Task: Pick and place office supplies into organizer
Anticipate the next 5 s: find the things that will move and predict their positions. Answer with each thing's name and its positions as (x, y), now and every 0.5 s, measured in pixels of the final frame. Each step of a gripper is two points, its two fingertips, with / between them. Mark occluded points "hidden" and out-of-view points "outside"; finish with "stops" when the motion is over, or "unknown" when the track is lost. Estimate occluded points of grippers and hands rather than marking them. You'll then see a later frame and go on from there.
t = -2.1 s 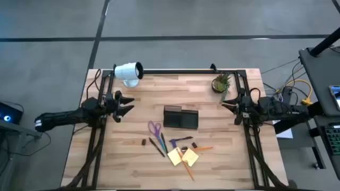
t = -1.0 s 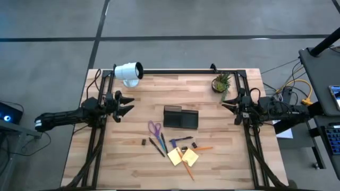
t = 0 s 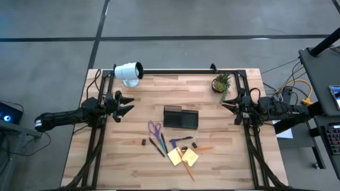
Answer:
robot's left gripper: (135, 100)/(135, 106) (135, 100)/(135, 106) (135, 100)/(135, 106) (135, 100)/(135, 106) (135, 100)/(135, 106) (131, 96)/(129, 102) (126, 91)/(125, 96) (126, 90)/(125, 95) (119, 83)/(117, 88) (125, 86)/(123, 89) (124, 82)/(123, 85)
robot's right gripper: (222, 104)/(222, 102) (222, 101)/(223, 99) (221, 102)/(222, 100) (218, 93)/(218, 93) (211, 100)/(211, 100) (206, 114)/(206, 113) (209, 135)/(209, 133) (201, 137)/(201, 131) (210, 151)/(210, 145) (214, 154)/(213, 148) (213, 157)/(212, 151)

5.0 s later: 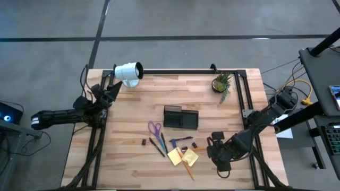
orange pencil: (199, 149) (199, 149) (199, 149) (199, 149) (199, 149) (197, 148) (196, 147) (195, 146) (194, 141) (189, 123) (185, 104)
robot's left gripper: (124, 82)/(123, 85) (126, 85)/(124, 89) (127, 86)/(126, 89) (132, 88)/(131, 91) (133, 88)/(132, 92) (133, 88)/(133, 92) (133, 88)/(133, 92) (133, 88)/(132, 91) (134, 89)/(133, 92) (133, 87)/(132, 89) (150, 93)/(152, 97)
robot's right gripper: (213, 157)/(212, 151) (207, 147)/(209, 142) (207, 150)/(209, 145) (205, 152)/(204, 145) (201, 152)/(200, 147) (200, 149)/(200, 148) (200, 149)/(200, 148) (199, 155)/(199, 155) (197, 146)/(197, 146) (198, 128)/(199, 127) (190, 108)/(191, 108)

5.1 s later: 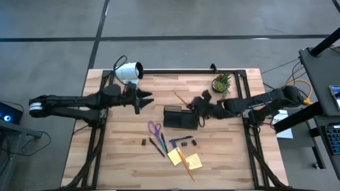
orange pencil: (184, 101) (176, 99) (169, 96) (166, 95) (163, 97) (161, 97) (165, 100) (168, 106) (168, 110) stops
robot's left gripper: (153, 94)/(154, 99) (158, 89)/(159, 94) (162, 86)/(163, 91) (164, 90)/(164, 91) (163, 91)/(163, 92) (163, 96)/(163, 96) (167, 100)/(167, 100) (170, 101)/(170, 101) (166, 102)/(167, 107) (154, 108)/(154, 114) (149, 122)/(148, 128)
robot's right gripper: (186, 106)/(186, 105) (172, 102)/(172, 101) (170, 100)/(170, 100) (170, 100)/(170, 100) (177, 105)/(179, 102) (188, 111)/(191, 107) (189, 115)/(192, 111) (190, 117)/(193, 113) (191, 123)/(194, 119) (191, 150)/(193, 145) (180, 162)/(184, 158)

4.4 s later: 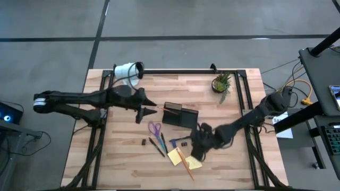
robot's left gripper: (156, 106)/(156, 111) (151, 121)/(150, 126) (147, 125)/(145, 132) (146, 125)/(144, 132) (146, 125)/(144, 131) (147, 124)/(145, 131) (146, 125)/(144, 131) stops
robot's right gripper: (191, 145)/(193, 140) (181, 162)/(184, 157) (179, 163)/(183, 159) (183, 162)/(185, 161) (184, 160)/(184, 160) (182, 162)/(184, 161) (182, 164)/(184, 161) (177, 181)/(180, 174) (179, 178)/(181, 172) (177, 172)/(180, 166) (177, 167)/(180, 163)

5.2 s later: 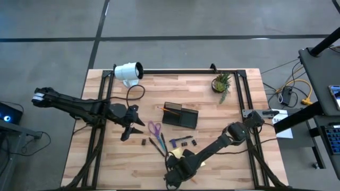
orange pencil: (186, 171) (186, 171) (186, 171) hidden hidden hidden (166, 98) (167, 100) (168, 102) (169, 105) (169, 106)
robot's left gripper: (145, 126)/(144, 132) (147, 127)/(146, 133) (147, 127)/(146, 133) (147, 127)/(146, 133) (146, 126)/(145, 132) (146, 117)/(145, 123) (146, 115)/(145, 122) (146, 116)/(145, 122) (144, 116)/(144, 123) (149, 126)/(146, 132) (158, 128)/(155, 132)
robot's right gripper: (178, 168)/(180, 163) (178, 168)/(180, 165) (179, 166)/(180, 164) (176, 164)/(176, 164) (172, 131)/(172, 131) (171, 92)/(171, 92) (165, 96)/(165, 96) (167, 99)/(167, 99) (165, 109)/(170, 105) (167, 144)/(171, 137) (168, 147)/(172, 140)

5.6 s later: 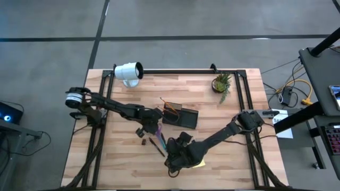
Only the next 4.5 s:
purple scissors: (158, 135) (155, 135) (154, 134) (154, 132) (154, 129) (153, 129) (150, 122) (147, 115) (155, 97) (163, 97)
robot's left gripper: (158, 128)/(155, 130) (151, 129)/(150, 130) (148, 114)/(148, 114) (143, 121)/(143, 121) (149, 120)/(146, 123) (148, 121)/(147, 122) (147, 115)/(146, 116) (140, 106)/(139, 107) (153, 85)/(153, 86) (159, 90)/(158, 90)
robot's right gripper: (169, 150)/(173, 143) (168, 148)/(173, 141) (175, 125)/(183, 122) (168, 137)/(174, 132) (168, 137)/(175, 132) (169, 137)/(175, 131) (170, 136)/(176, 131) (170, 132)/(176, 127) (181, 121)/(188, 118) (193, 107)/(200, 103)

